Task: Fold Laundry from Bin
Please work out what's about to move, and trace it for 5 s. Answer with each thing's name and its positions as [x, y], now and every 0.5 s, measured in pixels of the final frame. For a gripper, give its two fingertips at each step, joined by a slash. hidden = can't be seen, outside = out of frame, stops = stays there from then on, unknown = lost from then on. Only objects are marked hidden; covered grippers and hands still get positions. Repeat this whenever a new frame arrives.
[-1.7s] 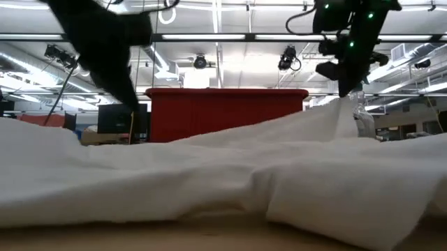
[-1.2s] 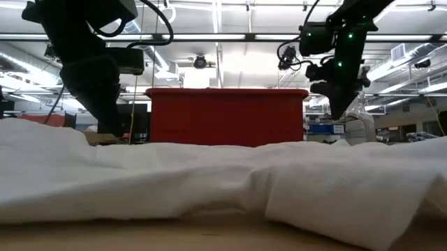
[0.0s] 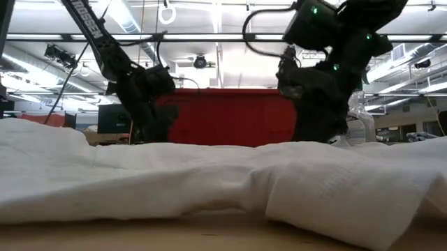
white button-up shirt: [227, 183] [227, 182] [227, 181] [226, 179] [226, 178] [225, 177] [225, 169] stops
robot's left gripper: [167, 161]/[170, 162] [155, 155]/[161, 157] [196, 146]/[198, 145] [186, 160]/[192, 158] [183, 138]/[185, 137] [179, 167]/[180, 167] [180, 128]/[180, 128] [192, 135]/[192, 135] [128, 95]/[128, 95] [28, 99]/outside [38, 153]/outside
robot's right gripper: [294, 156]/[301, 161] [321, 171]/[327, 174] [298, 148]/[306, 153] [293, 147]/[301, 153] [293, 146]/[300, 153] [288, 143]/[295, 150] [298, 148]/[305, 154] [302, 136]/[310, 143] [414, 72]/[390, 89] outside/[421, 114] outside/[411, 107]

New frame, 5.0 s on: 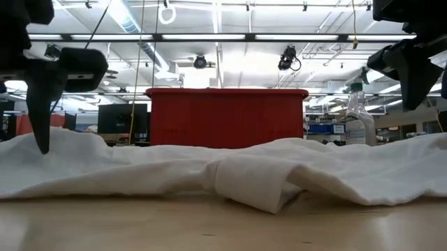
white button-up shirt: [225, 169] [225, 169] [224, 129] [228, 139] [228, 162] [227, 171] [227, 171] [227, 171] [227, 185] [229, 181] [232, 173]
robot's left gripper: [38, 153]/outside [39, 182]/[11, 191] outside outside outside [132, 131]/[129, 131] [149, 137]/[149, 135] [155, 164]/[155, 165] [159, 144]/[159, 144] [153, 93]/[153, 93] [144, 139]/[146, 142]
robot's right gripper: outside/[411, 107] outside/[412, 127] outside outside outside [383, 105]/[382, 108] [351, 138]/[362, 141] [356, 168]/[362, 168] [333, 145]/[334, 145] [309, 97]/[309, 97] [302, 147]/[306, 146]

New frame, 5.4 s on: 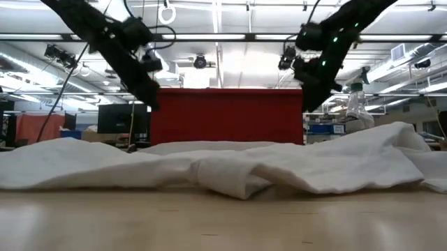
white button-up shirt: [234, 166] [234, 166] [234, 166] [234, 166] [234, 166] [234, 167] [234, 166] [226, 162] [222, 159] [220, 158] [221, 141]
robot's left gripper: [156, 106]/[160, 109] [136, 87]/[126, 78] [80, 98]/[50, 87] [100, 170]/[71, 177] [95, 146]/[70, 145] [93, 187]/[72, 194] [73, 177]/[47, 183] [50, 173]/[48, 173] [34, 106]/[33, 106] [51, 117]/[51, 117] [42, 118]/[42, 118]
robot's right gripper: [302, 111]/[309, 112] [309, 63]/[309, 72] [382, 82]/[371, 94] [398, 80]/[386, 95] [407, 78]/[393, 93] [405, 78]/[391, 93] [394, 64]/[384, 79] [416, 79]/[402, 88] [413, 119]/[385, 121] [392, 155]/[365, 143] [374, 118]/[371, 117]

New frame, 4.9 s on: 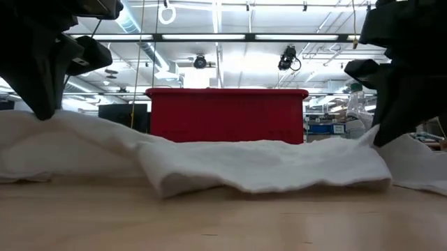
white button-up shirt: [220, 158] [223, 85] [223, 71] [223, 78] [223, 92] [223, 94] [223, 106] [223, 120] [223, 125] stops
robot's left gripper: [50, 118]/[50, 118] [60, 8]/[60, 8] outside outside outside outside outside outside outside outside outside
robot's right gripper: [376, 141]/[374, 141] outside outside outside outside outside outside outside outside/[402, 45] outside/[395, 45] outside/[394, 45]

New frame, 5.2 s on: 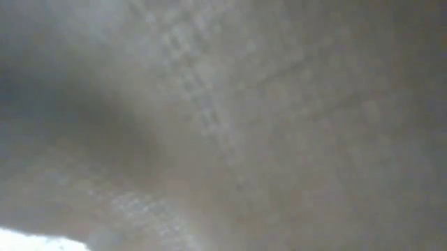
robot's left gripper: outside outside outside outside outside [227, 50]/[225, 44] [167, 40]/outside [84, 106]/[75, 104] [119, 119]/[126, 118] [118, 144]/[130, 143] [123, 151]/[135, 150]
robot's right gripper: outside/[343, 30] [208, 56]/[212, 68] [144, 68]/[149, 77] [138, 99]/[144, 107] [200, 78]/[204, 86] [224, 68]/[227, 75] [242, 52]/[245, 60] [255, 42]/[258, 61] [236, 30]/[243, 52] [228, 42]/[236, 61] [225, 47]/[234, 65]

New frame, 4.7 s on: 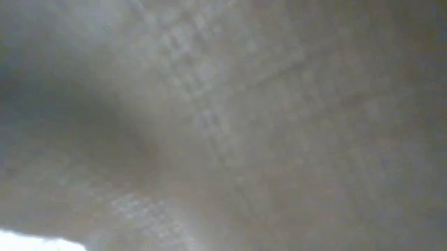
robot's left gripper: [121, 146]/[135, 145] [125, 152]/[137, 152] [123, 157]/[132, 157] [128, 151]/[128, 151] [123, 146]/[124, 147] [118, 153]/[127, 154] [126, 161]/[130, 162] [135, 148]/[135, 148] [154, 135]/[154, 135] [167, 130]/[167, 130] [165, 131]/[165, 131]
robot's right gripper: [226, 47]/[235, 65] [225, 48]/[234, 65] [223, 45]/[232, 63] [228, 44]/[237, 62] [226, 38]/[234, 55] [223, 30]/[230, 49] [223, 28]/[230, 47] [231, 29]/[238, 47] [232, 43]/[237, 58] [165, 93]/[176, 108] [104, 110]/[120, 120]

